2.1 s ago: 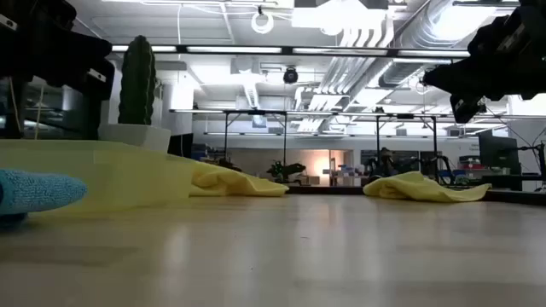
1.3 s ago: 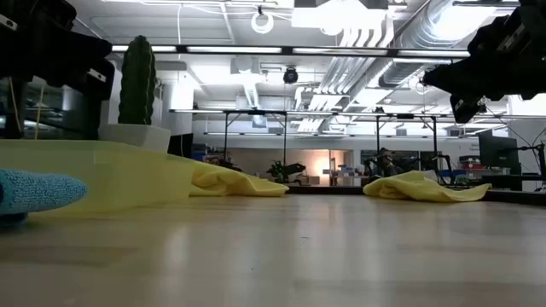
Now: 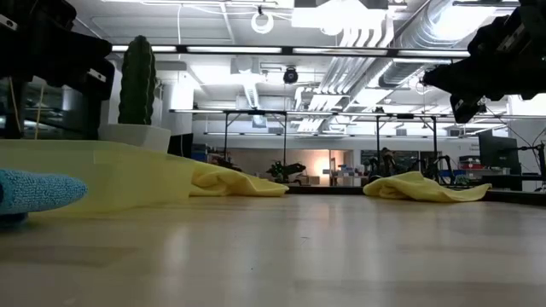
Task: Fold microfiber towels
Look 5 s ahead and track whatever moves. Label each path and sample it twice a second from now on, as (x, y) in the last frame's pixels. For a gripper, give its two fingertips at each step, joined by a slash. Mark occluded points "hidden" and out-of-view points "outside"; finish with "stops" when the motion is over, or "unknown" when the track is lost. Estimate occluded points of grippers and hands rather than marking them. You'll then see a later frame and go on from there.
robot's left gripper: (111, 52)/(111, 52) (112, 52)/(111, 52) (111, 52)/(111, 52) (111, 52)/(111, 52) (112, 52)/(112, 52) (112, 52)/(112, 52) (112, 52)/(112, 52) (117, 46)/(117, 46) (165, 17)/(165, 17) (210, 50)/(210, 50) (210, 50)/(210, 49)
robot's right gripper: (425, 80)/(425, 80) (425, 80)/(425, 80) (425, 80)/(425, 80) (425, 80)/(425, 80) (425, 80)/(425, 80) (425, 80)/(425, 80) (425, 80)/(425, 80) (422, 67)/(422, 67) (404, 72)/(406, 74) (407, 148)/(424, 150) (401, 169)/(418, 173)

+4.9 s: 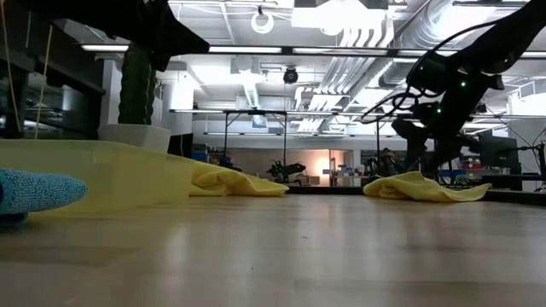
yellow microfiber towel: (420, 188) (419, 188) (412, 188) (411, 187) (401, 183) (374, 173) (374, 171) (369, 174) (365, 177) (365, 180) (364, 188)
robot's left gripper: (210, 49)/(210, 49) (210, 50)/(210, 50) (210, 50)/(210, 50) (210, 50)/(210, 50) (211, 50)/(211, 50) (252, 83)/(252, 80) (314, 117)/(318, 115) (318, 143)/(320, 145) (314, 152)/(313, 155) (317, 147)/(317, 148) (300, 169)/(300, 169)
robot's right gripper: (406, 167)/(423, 171) (395, 174)/(413, 178) (385, 167)/(398, 172) (387, 165)/(388, 166) (361, 155)/(361, 155) (358, 143)/(358, 143) (364, 146)/(364, 146) (351, 165)/(351, 165) (343, 159)/(343, 159) (343, 160)/(343, 160) (352, 165)/(351, 164)

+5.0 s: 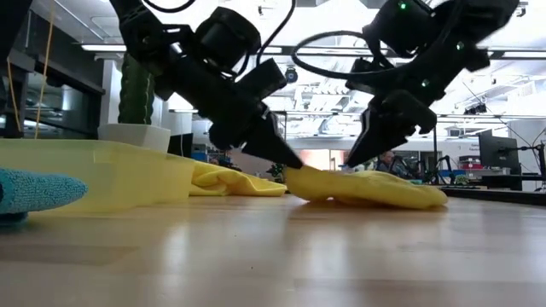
yellow microfiber towel: (364, 188) (357, 191) (357, 191) (357, 191) (357, 191) (355, 173) (352, 150) (350, 127) (358, 133) (366, 151) (370, 166)
robot's left gripper: (300, 169)/(300, 169) (283, 178)/(283, 178) (284, 178)/(284, 178) (284, 178)/(284, 178) (284, 178)/(284, 178) (283, 123)/(283, 123) (279, 28)/(279, 28) (282, 46)/(282, 46) (281, 74)/(281, 74) (286, 89)/(286, 89) (287, 131)/(287, 131)
robot's right gripper: (352, 165)/(351, 164) (414, 179)/(421, 173) (419, 191)/(430, 191) (426, 197)/(437, 198) (434, 200)/(436, 200) (423, 160)/(423, 160) (412, 58)/(412, 58) (419, 58)/(419, 58) (441, 72)/(441, 72) (453, 99)/(453, 99) (462, 113)/(462, 113)

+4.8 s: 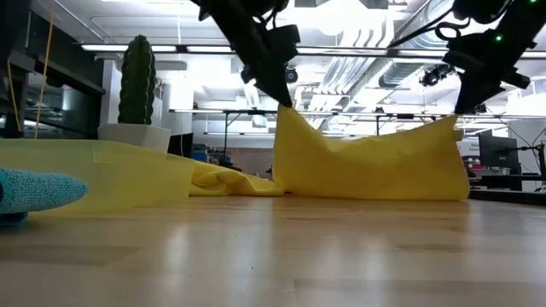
yellow microfiber towel: (369, 163) (371, 171) (369, 182) (362, 179) (355, 175) (353, 176) (357, 181) (360, 186) (357, 191) (354, 194) (353, 194)
robot's left gripper: (289, 107)/(289, 107) (280, 148)/(280, 148) (265, 150)/(265, 150) (257, 141)/(257, 141) (248, 144)/(248, 144) (242, 142)/(242, 142) (252, 165)/(252, 165) (257, 167)/(257, 167) (259, 166)/(259, 167) (256, 162)/(257, 164) (253, 148)/(262, 158)
robot's right gripper: (459, 114)/(459, 114) (472, 116)/(472, 116) (494, 142)/(494, 142) (492, 146)/(492, 146) (444, 123)/(444, 123) (444, 133)/(444, 133) (437, 148)/(437, 148) (436, 152)/(436, 152) (435, 151)/(436, 150) (421, 147)/(434, 141) (417, 145)/(431, 140)

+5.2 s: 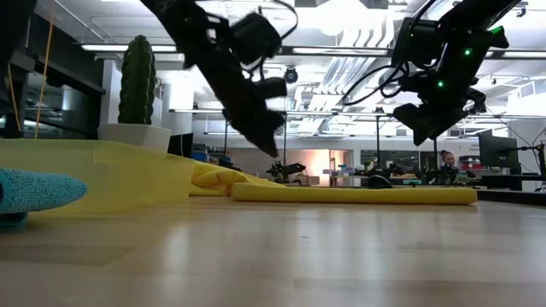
yellow microfiber towel: (353, 194) (353, 194) (353, 194) (353, 194) (353, 194) (350, 195) (347, 195) (350, 196) (356, 193) (356, 184) (349, 179)
robot's left gripper: (270, 147)/(278, 154) (272, 162)/(272, 167) (249, 174)/(247, 177) (245, 191)/(242, 195) (243, 193)/(241, 197) (229, 196)/(229, 196) (230, 196)/(230, 196) (229, 196)/(229, 196) (224, 196)/(224, 196) (232, 165)/(232, 165) (238, 163)/(238, 163)
robot's right gripper: (417, 144)/(430, 138) (418, 152)/(429, 147) (416, 151)/(427, 147) (415, 151)/(426, 147) (428, 165)/(430, 162) (435, 169)/(437, 169) (457, 200)/(454, 199) (469, 211)/(468, 209) (480, 188)/(480, 188) (487, 173)/(487, 173) (455, 174)/(455, 174)

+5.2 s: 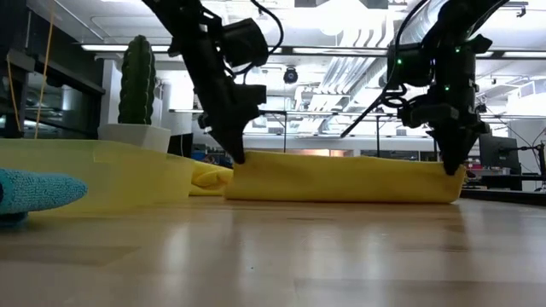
yellow microfiber towel: (345, 178) (341, 175) (337, 173) (362, 176) (375, 177) (370, 179) (370, 181) (373, 189) (375, 195) stops
robot's left gripper: (241, 161)/(241, 161) (242, 158)/(242, 158) (238, 152)/(238, 152) (225, 174)/(225, 174) (236, 165)/(236, 165) (239, 166)/(239, 166) (250, 171)/(251, 171) (251, 166)/(253, 167) (255, 156)/(262, 162) (275, 164)/(277, 168) (271, 176)/(274, 179)
robot's right gripper: (453, 174)/(453, 174) (450, 161)/(450, 161) (433, 162)/(433, 162) (492, 156)/(492, 156) (519, 153)/(519, 153) (479, 159)/(479, 159) (478, 160)/(478, 160) (476, 161)/(478, 161) (461, 158)/(473, 154) (422, 154)/(431, 154) (420, 173)/(430, 176)

